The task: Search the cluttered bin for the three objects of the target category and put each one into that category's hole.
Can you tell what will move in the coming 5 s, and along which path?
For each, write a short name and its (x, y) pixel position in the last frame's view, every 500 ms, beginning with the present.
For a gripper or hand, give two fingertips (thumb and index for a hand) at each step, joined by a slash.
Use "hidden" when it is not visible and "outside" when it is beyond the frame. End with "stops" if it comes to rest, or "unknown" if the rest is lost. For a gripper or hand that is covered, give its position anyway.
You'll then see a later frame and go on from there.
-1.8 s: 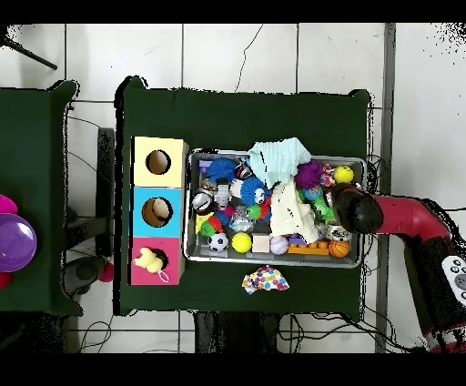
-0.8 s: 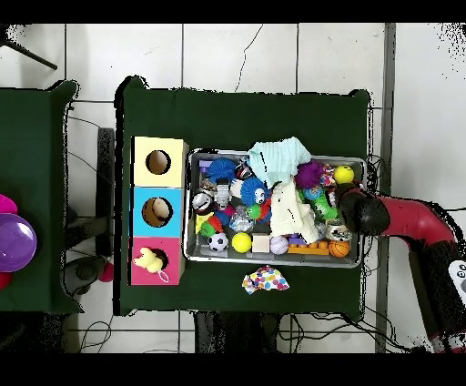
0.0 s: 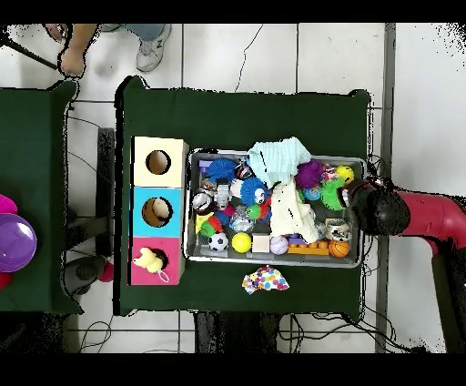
green spiky ball with eyes: (335, 194) (322, 198) (305, 204) (286, 210) (268, 208) (248, 204) (234, 207) (233, 216) (237, 224) stops
person's left hand: (62, 68)/(70, 76) outside outside outside (68, 204)/(74, 212) outside (16, 58)/(6, 54) outside outside outside outside
gripper: (353, 184)/(353, 184) (345, 185)/(345, 185) (322, 202)/(322, 202) (304, 206)/(304, 206) (283, 202)/(283, 202) (263, 198)/(263, 198) (245, 201)/(245, 201) (236, 205)/(248, 202) (238, 206)/(251, 203) (256, 206)/(269, 202) (282, 208)/(295, 203)

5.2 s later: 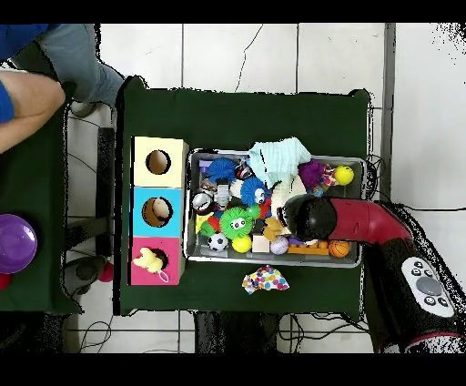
brown plush animal keychain: (274, 229) (274, 229) (274, 229) (275, 227) (275, 222) (269, 225) (260, 228) (255, 232) (251, 234) (247, 242) (235, 245)
gripper: (288, 212)/(301, 206) (288, 226)/(301, 222) (279, 230)/(292, 227) (280, 218)/(293, 215) (277, 209)/(290, 207) (270, 211)/(282, 211) (259, 218)/(272, 218) (257, 221)/(259, 221) (256, 221)/(256, 221) (255, 227)/(255, 227) (247, 231)/(247, 231)

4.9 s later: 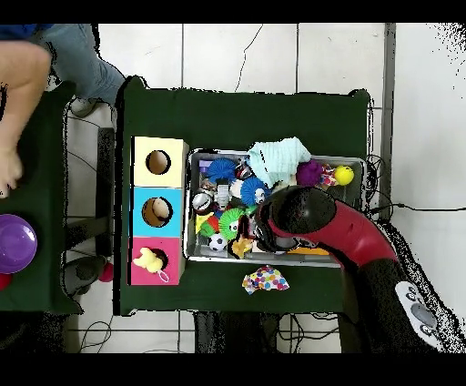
brown plush animal keychain: (242, 246) (210, 240) (184, 240) (165, 252) (138, 258) (130, 256) (142, 254) (146, 260) (146, 264) (148, 267) (151, 267)
person's left hand: (0, 182)/(4, 197) (2, 163)/(14, 178) (2, 167)/(12, 185) (0, 178)/(6, 194) (1, 175)/(9, 192) (1, 174)/(10, 192) (1, 170)/(9, 187) (0, 162)/(4, 175) (0, 161)/(3, 174) (0, 166)/(3, 181) (0, 178)/(9, 190)
gripper: (250, 232)/(250, 232) (220, 227)/(220, 227) (195, 231)/(195, 231) (179, 243)/(179, 243) (153, 248)/(153, 248) (143, 247)/(143, 247) (157, 240)/(157, 240) (161, 249)/(161, 249) (160, 252)/(160, 252) (163, 256)/(163, 256) (170, 255)/(170, 255)

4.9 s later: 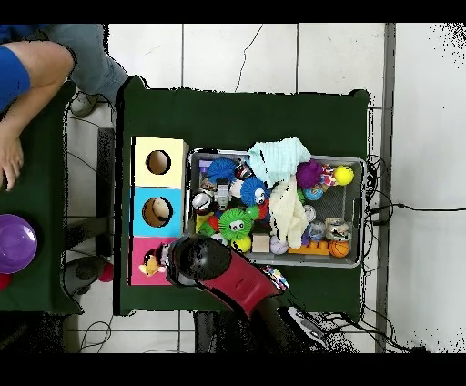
brown plush animal keychain: (151, 267) (151, 267) (151, 268) (154, 269) (158, 269) (161, 265) (162, 257) (161, 250) (161, 248) (161, 252) (160, 256)
gripper: (171, 255)/(171, 255) (171, 255)/(171, 255) (171, 255)/(171, 255) (173, 258)/(173, 258) (177, 257)/(177, 257) (177, 253)/(177, 253) (177, 246)/(177, 246) (176, 237)/(176, 237) (176, 237)/(176, 237) (175, 241)/(175, 241) (174, 247)/(174, 247)

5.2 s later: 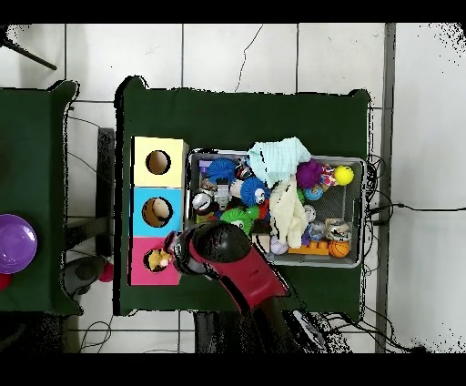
brown plush animal keychain: (160, 259) (159, 261) (152, 257) (145, 259) (144, 266) (147, 269) (147, 269) (147, 271) (147, 271) (151, 264) (154, 264)
gripper: (174, 249)/(174, 249) (173, 251)/(173, 251) (166, 246)/(166, 246) (157, 249)/(157, 249) (159, 258)/(159, 258) (165, 260)/(165, 260) (162, 259)/(166, 259) (161, 259)/(166, 259) (161, 257)/(166, 257) (170, 249)/(176, 249) (183, 238)/(198, 237)

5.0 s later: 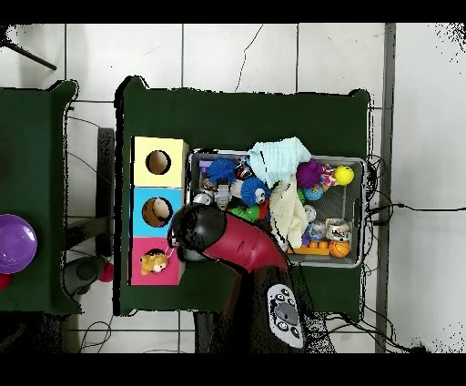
gripper: (182, 238)/(197, 238) (187, 235)/(202, 235) (184, 236)/(192, 236) (179, 241)/(179, 241) (163, 250)/(163, 250) (144, 262)/(144, 262) (151, 267)/(151, 267) (153, 273)/(153, 273) (154, 263)/(154, 263) (158, 259)/(158, 259) (164, 261)/(164, 261)

